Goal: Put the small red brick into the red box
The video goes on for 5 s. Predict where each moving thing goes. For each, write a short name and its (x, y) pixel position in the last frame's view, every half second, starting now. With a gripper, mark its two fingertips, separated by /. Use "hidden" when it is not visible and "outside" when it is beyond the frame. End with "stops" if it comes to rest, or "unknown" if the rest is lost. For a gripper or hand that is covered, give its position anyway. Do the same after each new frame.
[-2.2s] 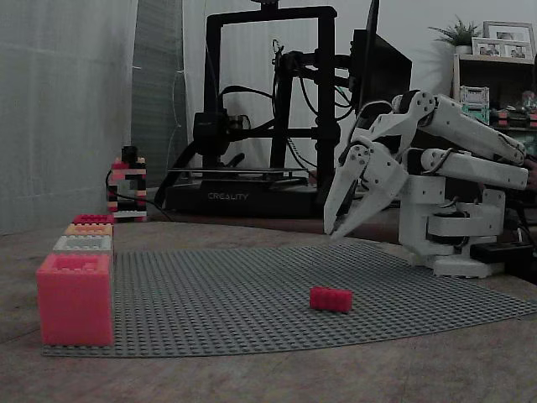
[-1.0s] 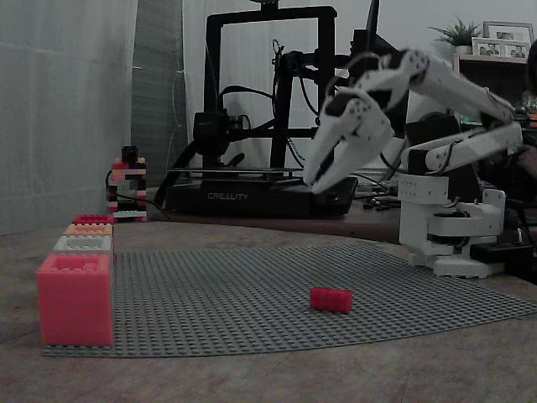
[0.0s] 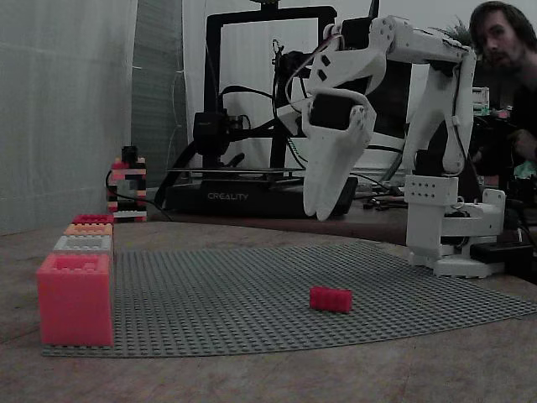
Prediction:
small red brick: (331, 300) (331, 300) (331, 300) (331, 300) (331, 300) (330, 299) (330, 299) (277, 256) (185, 180) (101, 106) (104, 139)
gripper: (319, 223)/(311, 219) (341, 246)/(334, 251) (331, 270)/(322, 276) (329, 283)/(320, 290) (339, 294)/(330, 302) (340, 303)/(331, 311) (337, 312)/(334, 314) (318, 300)/(315, 301) (160, 178)/(155, 172) (91, 119)/(89, 113) (101, 158)/(99, 153)

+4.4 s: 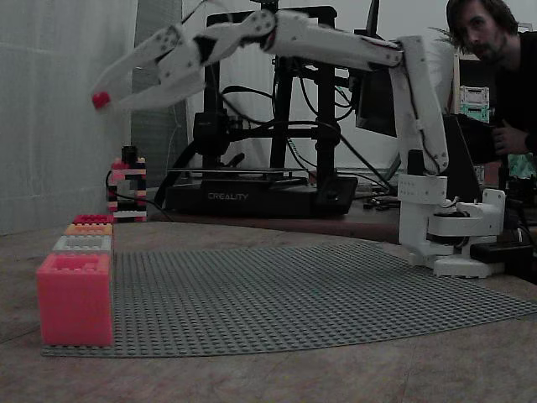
small red brick: (101, 100) (103, 132) (106, 165) (106, 189) (103, 201) (100, 207) hidden hidden hidden hidden hidden
gripper: (92, 108)/(90, 102) (99, 152)/(97, 147) (105, 179)/(103, 175) (100, 192)/(98, 188) (100, 211)/(97, 206) (96, 215)/(92, 207) (94, 216)/(93, 214) (113, 185)/(113, 185) (232, 203)/(232, 203) (324, 248)/(324, 248) (330, 239)/(330, 239)

